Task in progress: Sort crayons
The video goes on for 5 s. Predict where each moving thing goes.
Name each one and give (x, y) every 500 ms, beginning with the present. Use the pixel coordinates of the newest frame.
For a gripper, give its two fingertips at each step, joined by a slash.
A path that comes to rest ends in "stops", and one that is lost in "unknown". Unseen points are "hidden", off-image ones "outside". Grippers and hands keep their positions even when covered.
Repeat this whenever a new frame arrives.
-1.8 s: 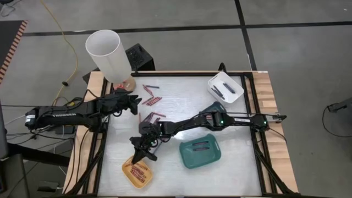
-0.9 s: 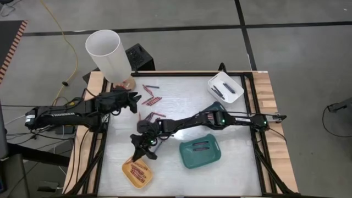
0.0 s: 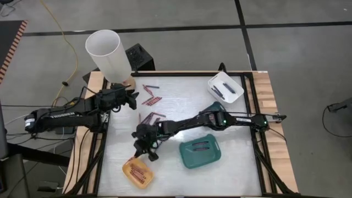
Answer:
red crayon: (133, 158) (134, 153) (132, 163) (131, 172) (131, 175) (132, 172) stops
robot's left gripper: (135, 90)/(139, 92) (133, 88)/(137, 90) (128, 80)/(132, 83) (124, 78)/(128, 80) (125, 80)/(129, 82) (126, 82)/(130, 85) (126, 102)/(129, 104) (132, 125)/(132, 125) (125, 149)/(125, 149) (114, 170)/(114, 170) (113, 193)/(113, 193)
robot's right gripper: (135, 158)/(135, 158) (136, 153)/(136, 153) (132, 165)/(132, 165) (131, 176)/(131, 176) (133, 175)/(132, 174) (133, 176)/(132, 173) (141, 166)/(139, 163) (178, 130)/(177, 126) (193, 119)/(193, 115) (190, 122)/(189, 118) (189, 122)/(188, 118)

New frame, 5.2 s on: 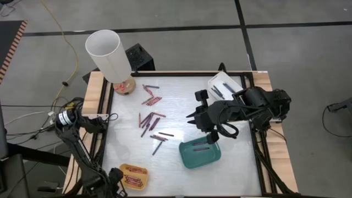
yellow tray: (132, 177) (135, 174) (140, 172) stops
red crayon: (133, 169) (137, 168) (145, 166) (146, 166) hidden hidden hidden hidden hidden hidden hidden
robot's left gripper: (114, 192)/(114, 192) (120, 180)/(120, 180) (128, 170)/(128, 170) (133, 168)/(133, 168) (149, 165)/(149, 165) (146, 149)/(146, 149) (146, 150)/(146, 150) (142, 154)/(142, 154) (138, 146)/(138, 146) (134, 139)/(134, 139) (125, 131)/(125, 131)
robot's right gripper: (189, 122)/(188, 118) (189, 122)/(188, 118) (189, 122)/(189, 118) (191, 125)/(190, 121) (191, 127)/(190, 123) (193, 129)/(192, 126) (193, 129)/(192, 126) (193, 129)/(192, 125) (179, 168)/(177, 164) outside (140, 183)/(138, 181)

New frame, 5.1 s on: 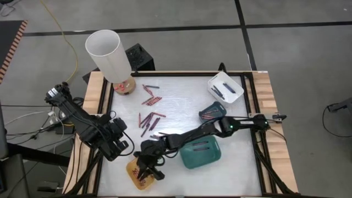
robot's left gripper: (124, 130)/(124, 130) (125, 128)/(125, 128) (123, 127)/(123, 127) (123, 125)/(123, 125) (125, 124)/(125, 124) (130, 126)/(130, 126) (130, 120)/(132, 122) (129, 119)/(133, 125) stops
robot's right gripper: (140, 182)/(138, 180) (141, 167)/(140, 165) (144, 165)/(143, 162) (142, 157)/(141, 155) (156, 153)/(155, 150) (160, 140)/(158, 138) (153, 145)/(151, 142) (155, 149)/(151, 145) (154, 152)/(150, 147) (156, 150)/(152, 146) (154, 146)/(153, 144)

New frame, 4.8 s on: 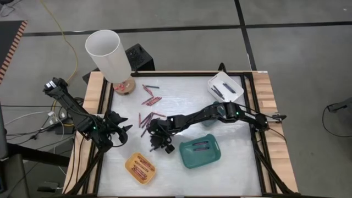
blue crayon: (156, 147) (154, 145) hidden hidden hidden hidden hidden (218, 90) (218, 90) (218, 90) hidden
robot's left gripper: (129, 119)/(133, 125) (129, 119)/(133, 125) (129, 118)/(132, 121) (133, 117)/(133, 117) (132, 117)/(132, 117) (131, 118)/(131, 118) (129, 117)/(129, 117) (130, 118)/(130, 118) (131, 115)/(131, 115) (130, 119)/(130, 119) (133, 131)/(133, 131)
robot's right gripper: (155, 148)/(153, 144) (152, 145)/(152, 144) (156, 122)/(156, 122) (194, 89)/(194, 89) (214, 81)/(214, 81) (218, 81)/(218, 81) (219, 84)/(219, 84) (222, 85)/(223, 85) (220, 87)/(223, 84) (217, 89)/(221, 86) (216, 90)/(219, 87)

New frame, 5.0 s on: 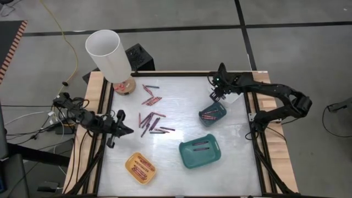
robot's left gripper: (133, 131)/(133, 131) (134, 129)/(134, 129) (135, 120)/(135, 120) stops
robot's right gripper: (216, 90)/(219, 87) (190, 90)/(192, 86) (175, 105)/(176, 100) (164, 120)/(164, 115) (164, 128)/(164, 124) (170, 129)/(170, 124) (171, 125)/(171, 125) (170, 119)/(170, 119) (188, 126)/(188, 126) (200, 146)/(200, 146) (201, 148)/(201, 146)

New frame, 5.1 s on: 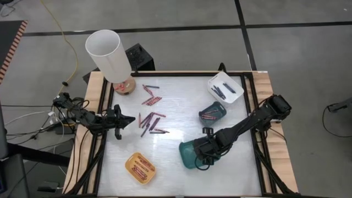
red crayon: (159, 114) (159, 114) (159, 114) (159, 114) (159, 114) (158, 112) (157, 116) (155, 120) (150, 130) (141, 149) (137, 160)
robot's left gripper: (135, 118)/(135, 118) (135, 118)/(135, 118) (133, 112)/(133, 112) stops
robot's right gripper: (201, 148)/(201, 146) (198, 150)/(198, 148) (172, 125)/(172, 123) (161, 117)/(161, 112) (159, 116)/(160, 111) (162, 115)/(163, 110) (164, 112)/(164, 111) (160, 113)/(160, 113) (151, 130)/(151, 130) (145, 147)/(145, 147) (141, 156)/(141, 156)

